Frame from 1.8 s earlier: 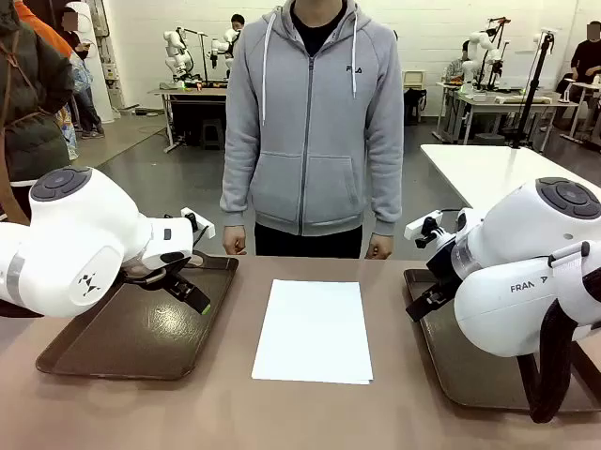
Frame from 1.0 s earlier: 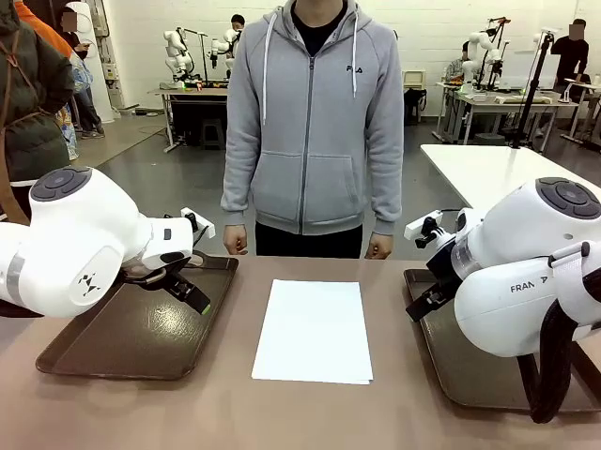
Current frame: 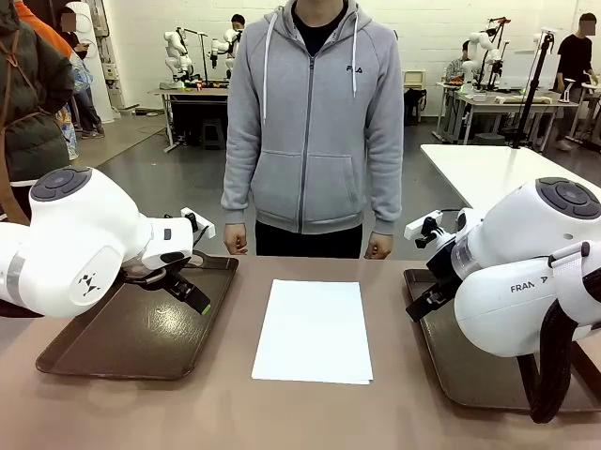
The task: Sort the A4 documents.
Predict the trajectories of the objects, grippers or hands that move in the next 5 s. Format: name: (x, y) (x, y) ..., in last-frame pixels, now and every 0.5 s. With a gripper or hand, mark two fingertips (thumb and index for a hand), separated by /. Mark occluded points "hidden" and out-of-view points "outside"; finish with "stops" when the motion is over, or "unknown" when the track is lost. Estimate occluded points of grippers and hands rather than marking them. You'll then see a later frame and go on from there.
white A4 sheet: (315, 329) (315, 329) (315, 329) (315, 329) (315, 329) (315, 329) (315, 329) (315, 330) (315, 327) (311, 312) (296, 250)
hand on the left: (242, 249)/(235, 253) (242, 249)/(235, 253) (242, 249)/(235, 253) (243, 249)/(235, 253) (243, 249)/(235, 253) (243, 249)/(236, 253) (268, 245)/(260, 254) (280, 271)/(268, 276) (282, 278)/(270, 279) (275, 263)/(266, 266) (276, 219)/(269, 221)
hand on the right: (368, 254)/(376, 258) (368, 254)/(376, 258) (368, 254)/(376, 258) (367, 254)/(375, 258) (366, 254)/(374, 258) (365, 254)/(373, 258) (350, 241)/(358, 252) (351, 257)/(357, 271) (349, 260)/(353, 273) (350, 255)/(350, 269) (345, 217)/(351, 236)
robot's left gripper: (205, 310)/(175, 289) (192, 289)/(162, 271) (137, 256)/(111, 253) (117, 244)/(93, 239) stops
robot's right gripper: (443, 294)/(411, 314) (472, 255)/(436, 266) (542, 213)/(511, 216) (546, 206)/(518, 210) stops

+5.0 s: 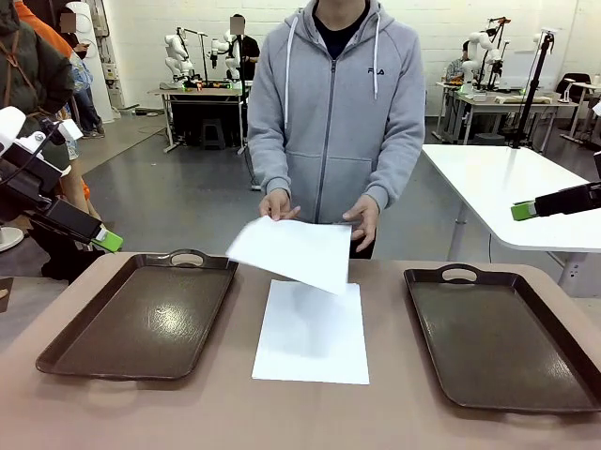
white A4 sheet: (296, 250) (306, 260) (310, 245) (313, 232) (316, 225) (320, 223) (322, 222) (324, 222) stops
hand on the left: (276, 219)/(269, 221) (285, 217)/(277, 217) (286, 213)/(278, 215) (285, 210)/(277, 213) (279, 202)/(274, 210) (205, 226)/(179, 240) (188, 233)/(156, 249) (189, 234)/(157, 252) (190, 234)/(159, 253) stops
hand on the right: (345, 217)/(351, 236) (347, 233)/(354, 234) (351, 226)/(359, 229) (353, 221)/(362, 224) (357, 217)/(367, 219) (362, 216)/(372, 218) stops

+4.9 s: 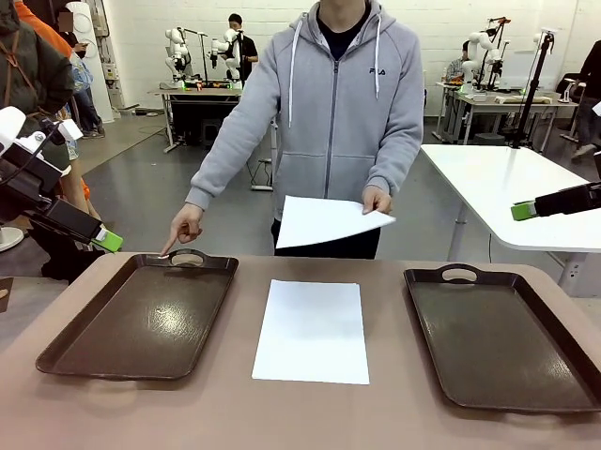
white A4 sheet: (327, 219) (329, 224) (330, 227) (325, 226) (320, 224) (318, 223) stops
hand on the left: (193, 235)/(161, 255) (188, 239)/(157, 261) (184, 243)/(153, 265) stops
hand on the right: (364, 213)/(375, 215) (362, 214)/(373, 216) (360, 215)/(370, 216) (357, 214)/(367, 216) (354, 212)/(365, 215) stops
robot's left gripper: (116, 246)/(93, 240) (116, 246)/(93, 240) (120, 248)/(98, 243) (133, 252)/(110, 250) (204, 254)/(181, 274) (256, 218)/(238, 249) (285, 204)/(272, 237) (293, 202)/(286, 238) (298, 209)/(293, 239) (297, 215)/(296, 225) (292, 218)/(292, 223)

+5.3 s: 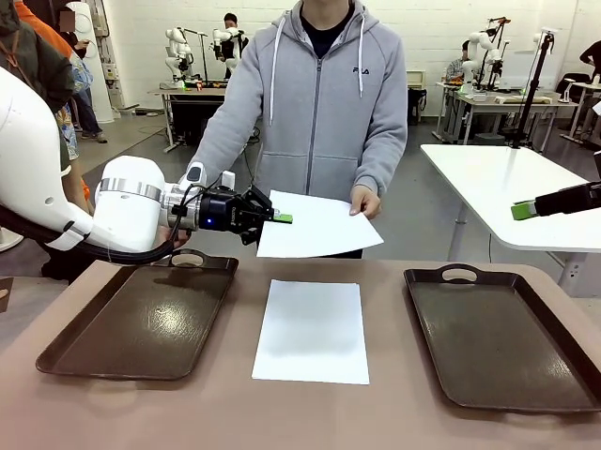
white A4 sheet: (315, 226) (315, 236) (304, 246) (298, 238) (292, 246) (251, 247) (212, 251) (182, 268) (177, 278) (175, 297) (148, 309)
hand on the left: (181, 239)/(153, 262) (182, 239)/(153, 262) (183, 239)/(154, 262) (184, 239)/(155, 262) (186, 238)/(157, 261) (192, 233)/(165, 257) (198, 229)/(173, 252) (206, 227)/(182, 245) (206, 227)/(182, 245) (206, 231)/(181, 245) (205, 231)/(177, 250)
hand on the right: (352, 214)/(362, 217) (354, 214)/(362, 218) (357, 222)/(360, 231) (360, 244)/(368, 249) (366, 245)/(372, 249) (366, 249)/(372, 253) (365, 253)/(372, 257) stops
robot's left gripper: (292, 220)/(292, 221) (292, 220)/(292, 220) (291, 220)/(291, 220) (291, 220)/(291, 220) (291, 223)/(291, 223) (261, 222)/(261, 222) (201, 224)/(201, 225) (178, 238)/(178, 238) (171, 252)/(171, 252) (159, 278)/(159, 278) (138, 286)/(137, 286)

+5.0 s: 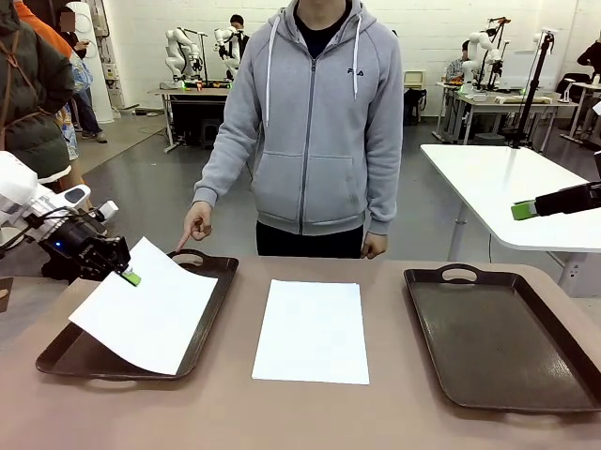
hand on the left: (205, 231)/(177, 250) (205, 230)/(178, 249) (206, 229)/(178, 249) (206, 229)/(178, 250) (207, 229)/(178, 250) (215, 224)/(191, 243) (250, 215)/(242, 226) (253, 241)/(246, 247) stops
robot's left gripper: (138, 286)/(137, 286) (146, 292)/(146, 292) (134, 292)/(134, 292) (138, 289)/(128, 294) (143, 282)/(119, 294) (145, 269)/(117, 281) (142, 261)/(113, 273) (147, 249)/(120, 264) (141, 254)/(113, 267) (141, 254)/(113, 267) (176, 251)/(149, 259)

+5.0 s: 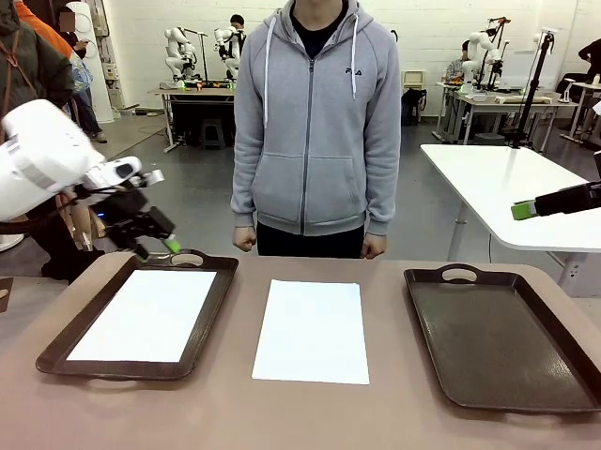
white A4 sheet: (313, 331) (313, 331) (313, 331) (313, 331) (313, 331) (313, 331) (313, 330) (312, 328) (311, 326) (319, 279) (328, 233)
hand on the left: (253, 244)/(247, 250) (253, 242)/(247, 249) (253, 242)/(247, 249) (253, 243)/(247, 250) (253, 244)/(247, 250) (255, 239)/(249, 247) (264, 225)/(258, 236) (266, 244)/(259, 252) (267, 263)/(261, 269) (269, 240)/(262, 243) (269, 212)/(263, 215)
hand on the right: (362, 254)/(369, 258) (362, 254)/(369, 258) (363, 254)/(369, 258) (363, 254)/(370, 258) (363, 254)/(370, 258) (363, 248)/(369, 253) (359, 228)/(365, 236) (353, 247)/(359, 255) (348, 265)/(353, 275) (345, 241)/(354, 248) (343, 213)/(356, 217)
robot's left gripper: (176, 251)/(149, 259) (197, 210)/(175, 208) (172, 201)/(167, 203) stops

